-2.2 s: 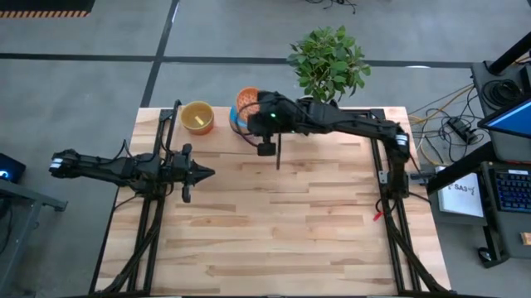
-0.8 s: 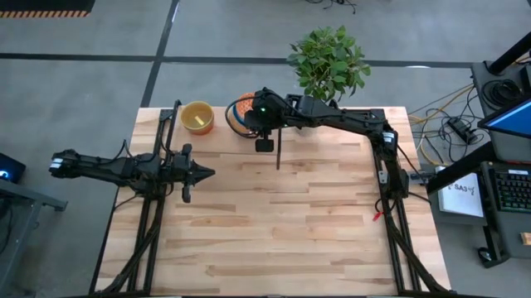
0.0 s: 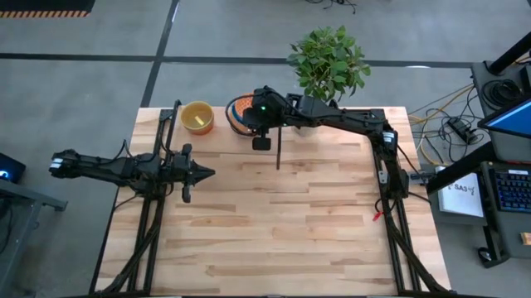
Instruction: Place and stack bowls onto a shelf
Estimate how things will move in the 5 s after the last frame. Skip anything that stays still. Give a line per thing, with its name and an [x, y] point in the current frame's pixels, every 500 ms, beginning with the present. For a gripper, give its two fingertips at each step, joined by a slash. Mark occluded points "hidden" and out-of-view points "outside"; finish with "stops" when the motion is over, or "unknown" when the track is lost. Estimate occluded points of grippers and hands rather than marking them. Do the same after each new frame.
robot's left gripper: [215, 172]/[215, 172] [215, 172]/[215, 172] [215, 172]/[215, 172] [215, 171]/[215, 171] [215, 171]/[215, 171] [215, 171]/[215, 171] [215, 176]/[215, 176] [213, 176]/[213, 176] [202, 178]/[202, 178] [206, 181]/[206, 181] [208, 184]/[208, 184]
robot's right gripper: [245, 123]/[246, 120] [243, 122]/[243, 120] [243, 122]/[243, 118] [244, 122]/[244, 119] [244, 125]/[245, 116] [243, 120]/[245, 111] [249, 157]/[247, 149] [281, 170]/[280, 161] [309, 173]/[308, 165] [327, 177]/[326, 170] [335, 178]/[334, 172]

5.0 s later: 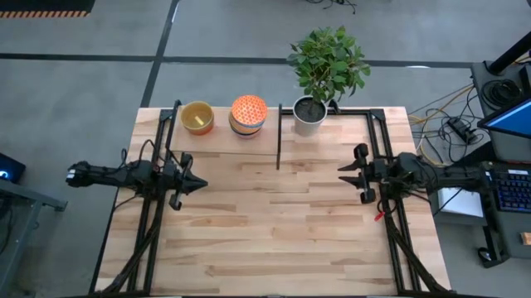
robot's right gripper: [336, 178]/[335, 172] [340, 185]/[339, 181] [343, 192]/[342, 188] [337, 195]/[335, 192] stops

